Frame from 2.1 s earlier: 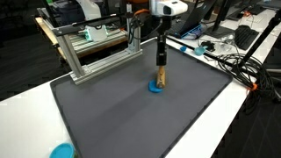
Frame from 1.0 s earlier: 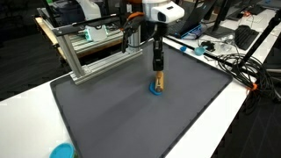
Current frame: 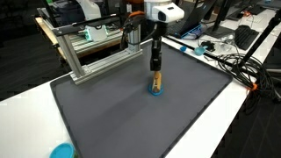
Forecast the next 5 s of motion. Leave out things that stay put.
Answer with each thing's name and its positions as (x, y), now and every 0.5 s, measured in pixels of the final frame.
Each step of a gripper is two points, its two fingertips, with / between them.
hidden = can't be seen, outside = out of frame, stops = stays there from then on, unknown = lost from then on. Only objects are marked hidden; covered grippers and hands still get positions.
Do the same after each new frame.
wooden roller with handle: (157, 82) (154, 81) (151, 82) (149, 79) (159, 70) (157, 80) (159, 81) (162, 82) (165, 79) (162, 71) (158, 74)
gripper: (156, 65)/(156, 60) (154, 64)/(155, 59) (152, 65)/(153, 60) (148, 61)/(150, 55) (155, 50)/(157, 45) (154, 62)/(156, 57) (156, 64)/(158, 59) (158, 64)/(160, 60) (160, 66)/(163, 61) (151, 38)/(155, 34) (150, 37)/(155, 33)

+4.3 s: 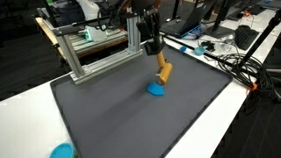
wooden roller with handle: (163, 70) (159, 73) (155, 77) (153, 80) (151, 82) (149, 80) (154, 74) (159, 59) (146, 35) (130, 31) (124, 31)
gripper: (154, 49)/(158, 45) (151, 34)/(155, 29) (145, 54)/(151, 49) (148, 62)/(154, 58) (147, 65)/(153, 61) (144, 64)/(149, 60) (147, 50)/(153, 47) (151, 34)/(157, 31) (137, 12)/(142, 9) (125, 5)/(131, 4) (118, 7)/(125, 6)

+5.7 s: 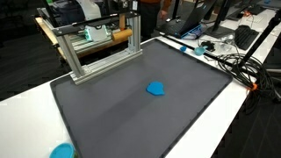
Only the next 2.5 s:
gripper: (117, 8)/(125, 7) (119, 4)/(126, 3) (117, 7)/(124, 6) (115, 11)/(123, 10) (113, 10)/(126, 7) (111, 8)/(123, 4)

